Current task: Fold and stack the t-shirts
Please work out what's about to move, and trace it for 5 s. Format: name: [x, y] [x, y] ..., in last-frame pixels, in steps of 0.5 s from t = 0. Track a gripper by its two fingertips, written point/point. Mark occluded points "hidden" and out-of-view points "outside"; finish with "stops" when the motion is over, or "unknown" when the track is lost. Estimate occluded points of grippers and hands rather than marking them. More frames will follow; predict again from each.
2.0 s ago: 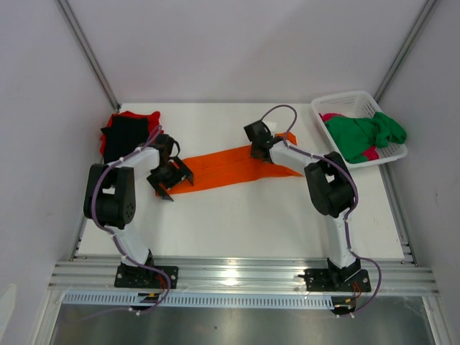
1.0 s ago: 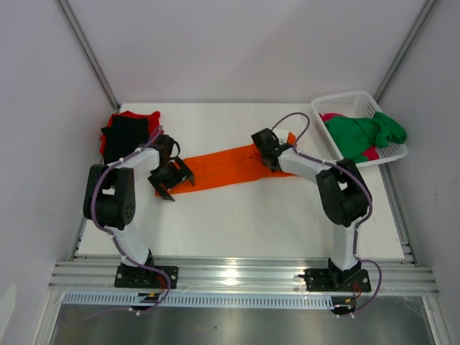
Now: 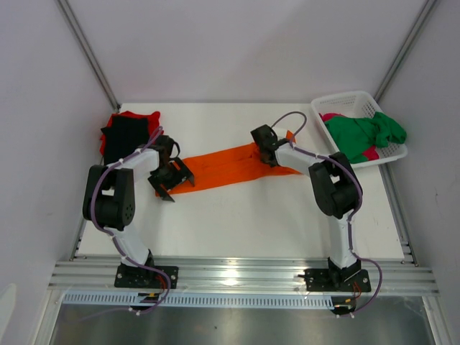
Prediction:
robot's left gripper: [175, 200]/[193, 186] [175, 200]/[193, 186] [175, 200]/[193, 186] [176, 178]/[195, 163] [172, 150]/[191, 135] [171, 153]/[191, 138] [173, 162]/[193, 148] [171, 164]/[191, 149] [170, 159]/[190, 144] stops
robot's right gripper: [270, 159]/[277, 160] [273, 155]/[279, 156] [268, 154]/[275, 156] [263, 159]/[269, 160] [263, 163]/[269, 164] [258, 166]/[264, 167] [232, 161]/[238, 162] [196, 172]/[201, 172] [199, 184]/[204, 184] [198, 180]/[203, 181] [199, 180]/[205, 180]

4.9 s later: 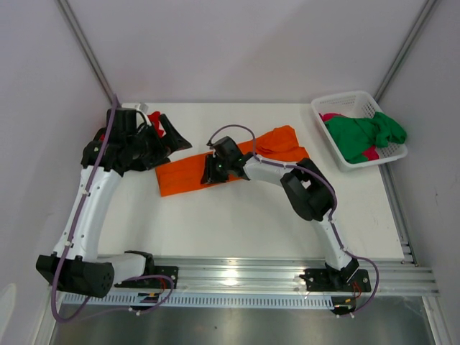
orange t-shirt: [235, 162] [235, 162] [236, 162] [241, 169] [247, 177] [249, 178] [249, 178] [249, 179] [251, 182] [255, 186] [260, 192]
robot's left gripper: [171, 159]/[190, 145] [172, 162]/[191, 148] [171, 161]/[190, 148] [170, 161]/[189, 147] [173, 154]/[192, 140] [178, 142]/[197, 129] [179, 151]/[197, 137] [176, 149]/[195, 136] [177, 150]/[195, 137] [177, 142]/[195, 128] [179, 142]/[197, 128]
robot's right gripper: [202, 183]/[207, 183] [186, 162]/[192, 162] [188, 171]/[193, 172] [198, 181]/[203, 182] [217, 205]/[223, 204] [238, 210]/[244, 210] [203, 203]/[209, 203] [205, 210]/[211, 209] [212, 216]/[217, 216] [220, 223]/[225, 223] [230, 230]/[236, 232]

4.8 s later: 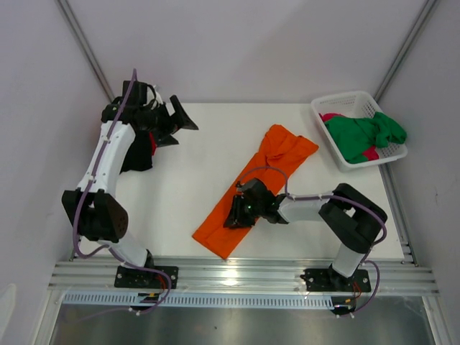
orange t-shirt: [257, 189] [263, 196] [270, 205] [273, 210] [274, 211] [274, 211] [274, 211] [274, 211] [274, 211] [274, 211] [268, 208]
robot's left gripper: [179, 141]/[197, 128] [179, 142]/[197, 128] [180, 141]/[197, 128] [180, 145]/[198, 131] [182, 151]/[199, 137] [184, 156]/[201, 143] [185, 164]/[202, 151] [184, 162]/[201, 149] [182, 161]/[199, 148] [179, 161]/[196, 148] [178, 161]/[195, 148]
robot's right gripper: [226, 227]/[231, 228] [239, 235]/[244, 237] [254, 251]/[259, 254] [269, 256]/[276, 258] [265, 249]/[272, 249] [251, 198]/[259, 198] [261, 145]/[269, 146] [265, 134]/[272, 136] [274, 149]/[281, 151] [278, 157]/[284, 159] [269, 156]/[275, 158]

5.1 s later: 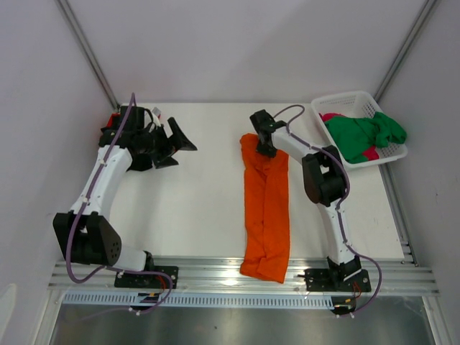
orange t-shirt: [266, 206] [249, 201] [247, 201] [254, 190] [259, 185] [259, 185] [259, 185] [259, 185] [258, 184] [254, 181] [238, 182]
robot's left gripper: [178, 162]/[195, 148] [178, 162]/[195, 149] [177, 166]/[194, 153] [176, 167]/[193, 154] [174, 173]/[192, 159] [177, 181]/[194, 167] [177, 181]/[194, 167] [177, 180]/[194, 167] [175, 176]/[192, 162] stops
robot's right gripper: [263, 154]/[269, 156] [232, 152]/[238, 153] [230, 150]/[236, 152] [250, 139]/[256, 142] [260, 136]/[265, 139] [252, 123]/[259, 125] [264, 157]/[271, 160] [256, 184]/[262, 186] [254, 188]/[261, 190] [249, 184]/[255, 186] [227, 186]/[233, 187]

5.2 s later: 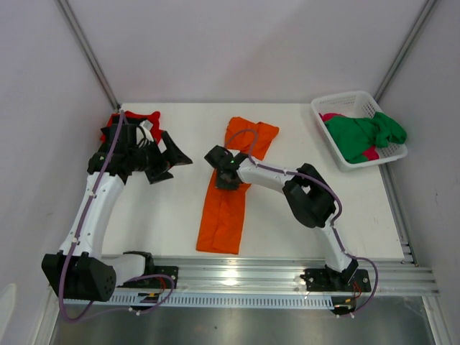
orange t-shirt: [231, 183] [233, 185] [234, 185] [234, 185] [234, 185] [232, 186] [226, 189] stops
robot's left gripper: [173, 175]/[191, 161] [174, 174]/[191, 160] [176, 179]/[193, 166] [177, 181]/[194, 168] [176, 181]/[193, 167] [176, 178]/[193, 165] [176, 178]/[193, 164] [176, 179]/[193, 165] [178, 181]/[194, 168] [181, 183]/[197, 171] [184, 191]/[199, 178]
robot's right gripper: [221, 188]/[228, 189] [228, 189]/[235, 189] [229, 153]/[237, 153] [241, 135]/[247, 137] [242, 146]/[248, 147] [241, 144]/[247, 146] [219, 151]/[225, 152] [217, 152]/[223, 153] [228, 135]/[235, 135] [243, 175]/[249, 176] [249, 209]/[254, 211]

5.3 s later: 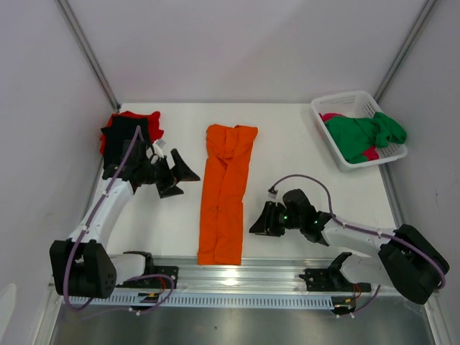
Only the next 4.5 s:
robot's left gripper: [184, 191]/[199, 178] [184, 193]/[199, 181] [187, 226]/[201, 214] [190, 244]/[202, 231] [189, 248]/[201, 233] [189, 257]/[201, 240] [188, 257]/[201, 241] [191, 249]/[201, 234] [179, 257]/[195, 239] [183, 258]/[198, 240]
robot's right gripper: [249, 230]/[254, 232] [245, 245]/[249, 247] [235, 249]/[239, 250] [232, 248]/[236, 249] [243, 255]/[248, 256] [236, 259]/[240, 260] [231, 259]/[231, 259] stops

